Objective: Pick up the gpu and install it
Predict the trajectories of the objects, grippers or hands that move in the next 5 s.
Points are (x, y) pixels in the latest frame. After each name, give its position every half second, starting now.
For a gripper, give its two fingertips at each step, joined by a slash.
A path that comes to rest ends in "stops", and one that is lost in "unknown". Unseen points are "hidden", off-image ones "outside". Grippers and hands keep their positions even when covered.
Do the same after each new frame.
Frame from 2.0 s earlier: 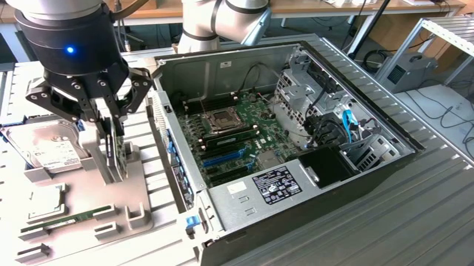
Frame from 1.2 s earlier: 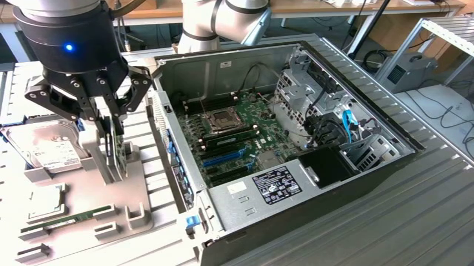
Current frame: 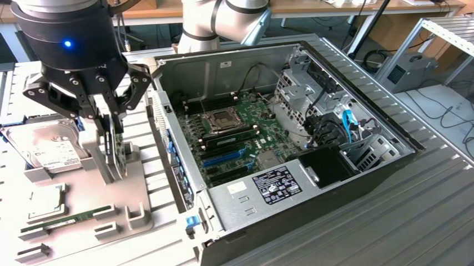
graphics card: (115, 144) (114, 144) (114, 143) (114, 142) (114, 141) (113, 140) (113, 139) (112, 138) stops
gripper: (119, 130)/(107, 132) (119, 129)/(106, 131) (118, 129)/(106, 131) (118, 128)/(106, 130) (118, 126)/(105, 129) (117, 125)/(105, 127) (117, 124)/(104, 126) (116, 123)/(104, 125) stops

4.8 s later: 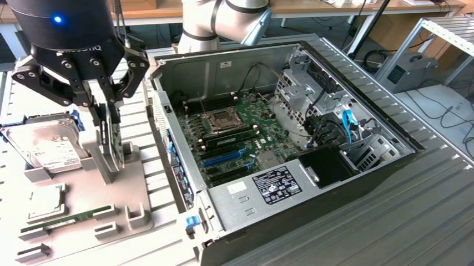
graphics card: (111, 135) (111, 134) (110, 133) (110, 132) (110, 130) (110, 129) (109, 128) (109, 127) stops
gripper: (115, 120)/(103, 122) (115, 119)/(102, 121) (115, 118)/(102, 120) (114, 117)/(101, 119) (114, 115)/(101, 117) (114, 114)/(100, 116) (113, 114)/(100, 116) (113, 113)/(100, 115) stops

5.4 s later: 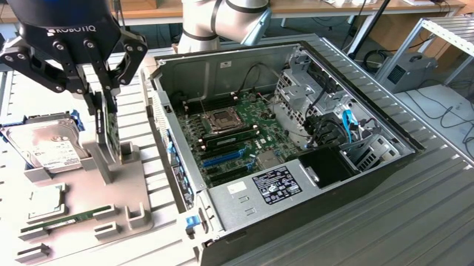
graphics card: (108, 123) (107, 122) (107, 121) (107, 121) (106, 120) (106, 119) (105, 117) (105, 116) (105, 115) stops
gripper: (112, 109)/(98, 111) (112, 108)/(98, 110) (111, 107)/(98, 109) (111, 106)/(97, 109) (111, 106)/(97, 108) (110, 105)/(97, 107) (110, 104)/(96, 106) (110, 103)/(96, 105) (109, 102)/(95, 104) stops

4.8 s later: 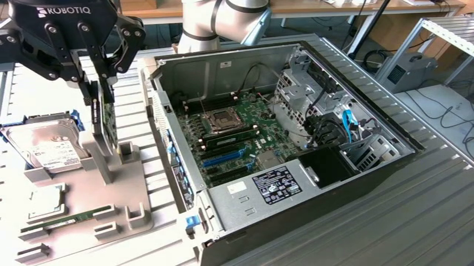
graphics card: (104, 112) (103, 112) (103, 110) (103, 109) (105, 109) (107, 108) (110, 107) (112, 107) (115, 106) (117, 106) (119, 105)
gripper: (109, 99)/(95, 101) (108, 98)/(94, 100) (108, 97)/(94, 99) (108, 97)/(94, 99) (110, 97)/(96, 99) (112, 96)/(98, 98) (115, 96)/(101, 98) (118, 95)/(104, 97) (120, 95)/(106, 97) (122, 94)/(109, 96) (125, 94)/(111, 96)

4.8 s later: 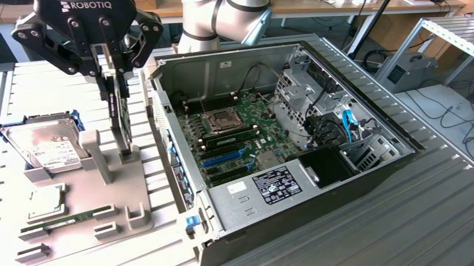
graphics card: (118, 106) (120, 105) (122, 105) (124, 104) (126, 104) (129, 103) (131, 103) (134, 102) (136, 102) (139, 102) (141, 101)
gripper: (124, 94)/(110, 96) (126, 94)/(112, 96) (128, 93)/(114, 95) (130, 93)/(117, 95) (132, 93)/(118, 95) (134, 92)/(121, 94) (137, 92)/(123, 94) (139, 92)/(126, 93) (141, 91)/(128, 93) (144, 91)/(131, 93) (146, 90)/(133, 92)

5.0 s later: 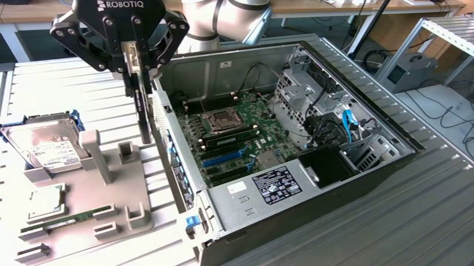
graphics card: (141, 101) (144, 101) (146, 100) (148, 100) (150, 100) (153, 99) (155, 99) (158, 99) (160, 98) stops
gripper: (146, 90)/(133, 92) (149, 90)/(136, 92) (150, 90)/(138, 92) (153, 90)/(140, 91) (155, 89)/(142, 91) (157, 89)/(144, 91) (160, 89)/(147, 90) (162, 88)/(150, 90) (165, 88)/(153, 90) stops

